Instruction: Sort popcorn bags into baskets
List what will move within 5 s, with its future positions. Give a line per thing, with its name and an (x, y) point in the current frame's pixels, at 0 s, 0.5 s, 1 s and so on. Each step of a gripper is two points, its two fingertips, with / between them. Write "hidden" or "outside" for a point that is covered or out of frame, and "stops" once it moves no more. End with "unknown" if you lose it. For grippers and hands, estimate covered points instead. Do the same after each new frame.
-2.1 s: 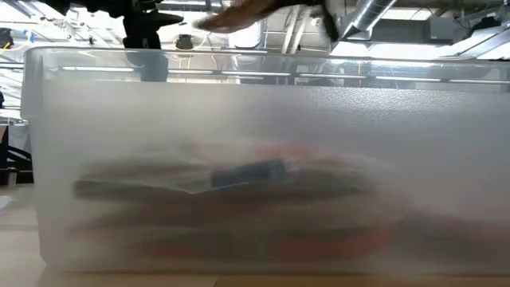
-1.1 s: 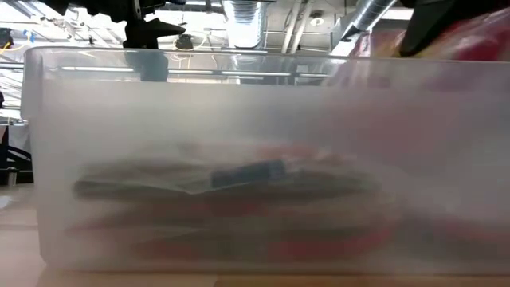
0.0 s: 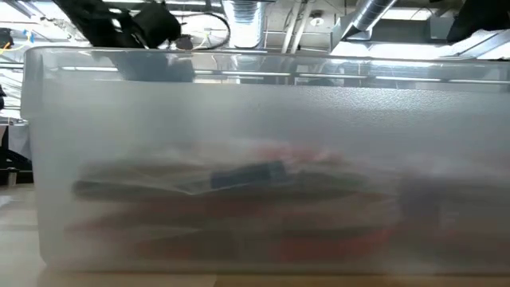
red and clear popcorn bag: hidden hidden hidden hidden hidden (214, 70) (215, 71) (215, 72) (221, 66) (237, 56) (252, 53)
left gripper: (183, 120)/(143, 124) (209, 145)/(172, 146) (212, 155)/(190, 155) (203, 138)/(192, 139) (197, 109)/(188, 110) (191, 79)/(183, 82) (192, 75)/(184, 78) (193, 75)/(185, 78) (196, 69)/(189, 72) (190, 57)/(172, 60) (153, 35)/(131, 35)
right gripper: (430, 2)/(449, 41) (424, 8)/(443, 45) (415, 11)/(434, 45) (380, 13)/(399, 46) (329, 17)/(346, 48) (278, 21)/(293, 50) (247, 39)/(272, 66) (258, 37)/(282, 64) (248, 41)/(272, 68) (248, 42)/(265, 61) (270, 38)/(276, 47)

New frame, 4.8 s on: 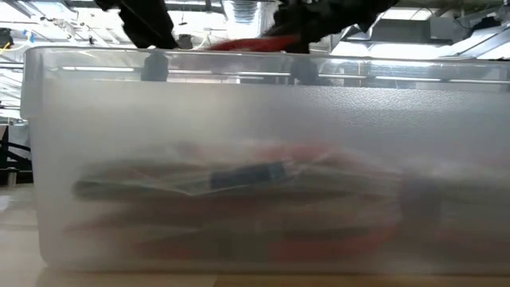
red and clear popcorn bag: (253, 48) (251, 61) (238, 95) (218, 112) (211, 132) (209, 145) (207, 144) (206, 143) (206, 141) (206, 139) (206, 137)
left gripper: (177, 48)/(143, 48) (118, 16)/(112, 15) (118, 8)/(113, 7) (116, 13)/(110, 12) (125, 20)/(114, 20) (154, 26)/(121, 30) (150, 29)/(118, 32) (146, 33)/(116, 34) (174, 71)/(142, 72) (203, 109)/(169, 110) (231, 147)/(195, 147)
right gripper: (263, 36)/(269, 45) (280, 41)/(285, 49) (259, 64)/(268, 69) (241, 75)/(252, 79) (252, 98)/(267, 99) (247, 113)/(267, 113) (239, 118)/(267, 118) (231, 124)/(267, 124) (274, 88)/(300, 87) (316, 52)/(332, 51) (359, 16)/(365, 14)

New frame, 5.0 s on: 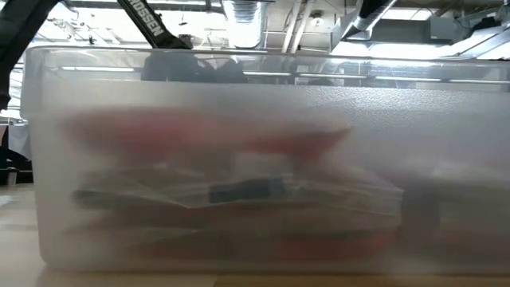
left gripper: (231, 147)/(195, 147) (231, 151)/(195, 151) (226, 147)/(190, 147) (219, 136)/(183, 136) (219, 133)/(183, 133) (217, 137)/(183, 137) (216, 141)/(183, 141) (215, 145)/(184, 145) (215, 150)/(186, 150) (213, 140)/(187, 140) (211, 122)/(188, 122)
right gripper: (359, 16)/(365, 14) (362, 41)/(368, 39) (342, 67)/(357, 67) (313, 103)/(345, 104) (314, 126)/(354, 126) (311, 133)/(351, 133) (308, 140)/(348, 140) (307, 143)/(345, 143) (307, 143)/(340, 143) (313, 143)/(339, 143) (319, 143)/(336, 143)

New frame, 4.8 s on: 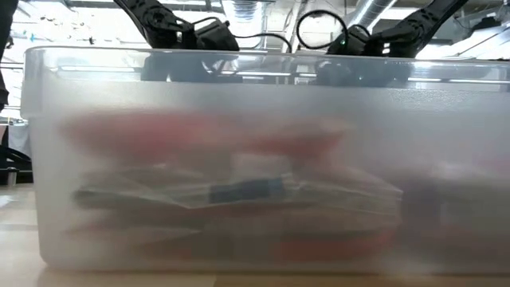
red and clear popcorn bag: hidden hidden hidden hidden (291, 92) (347, 64) (418, 121) (428, 126) (438, 132) (441, 133) (444, 137)
left gripper: (211, 128)/(187, 128) (211, 113)/(190, 113) (213, 101)/(192, 101) (217, 93)/(195, 93) (222, 86)/(198, 86) (206, 83)/(177, 83) (206, 83)/(177, 83) (205, 84)/(176, 84) (204, 84)/(175, 84) (214, 88)/(187, 88) (229, 101)/(196, 101)
right gripper: (319, 143)/(339, 143) (319, 143)/(332, 143) (319, 136)/(329, 136) (321, 118)/(331, 118) (323, 100)/(332, 100) (368, 72)/(378, 73) (410, 108)/(421, 108) (408, 108)/(426, 106) (406, 108)/(430, 104) (358, 79)/(399, 64) (346, 49)/(385, 42)

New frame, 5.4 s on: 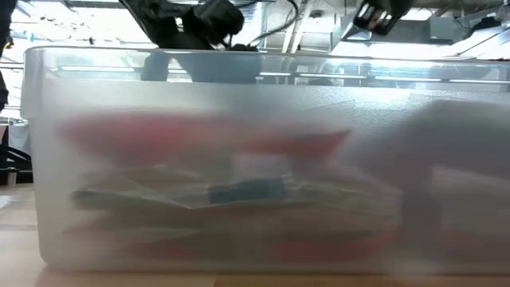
red and clear popcorn bag: hidden hidden hidden hidden hidden hidden hidden (279, 74) (287, 63) (281, 59) (276, 55)
left gripper: (243, 116)/(203, 116) (259, 141)/(211, 141) (265, 152)/(220, 152) (261, 144)/(224, 144) (251, 126)/(226, 126) (241, 107)/(227, 107) (246, 89)/(236, 90) (260, 72)/(250, 75) (269, 54)/(260, 57) (247, 56)/(224, 54) (224, 57)/(189, 50)
right gripper: (356, 24)/(382, 34) outside outside outside outside (333, 77)/(355, 97) (328, 75)/(348, 95) (320, 71)/(338, 91) (323, 54)/(335, 81) (314, 51)/(323, 71) (305, 48)/(311, 61)

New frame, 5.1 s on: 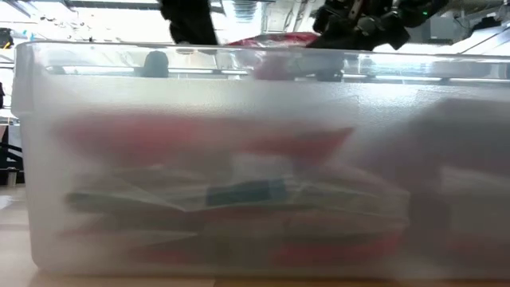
red and clear popcorn bag: (275, 54) (251, 59) (231, 66) (233, 82) (234, 95) (228, 102) (223, 109) (221, 119) (219, 128) stops
left gripper: (219, 57)/(182, 49) (189, 45)/(153, 35) (164, 35)/(129, 23) (163, 36)/(129, 23) (164, 36)/(130, 23) (165, 37)/(130, 22) (171, 40)/(135, 25) (196, 53)/(159, 48) (222, 65)/(183, 71) (204, 102)/(165, 105) (187, 128)/(147, 128)
right gripper: (303, 48)/(309, 59) (290, 50)/(297, 61) (278, 55)/(287, 65) (270, 70)/(282, 78) (258, 80)/(273, 87) (243, 84)/(265, 89) (240, 85)/(267, 90) (283, 77)/(307, 81) (326, 69)/(347, 72) (353, 106)/(382, 108) (367, 136)/(402, 136)

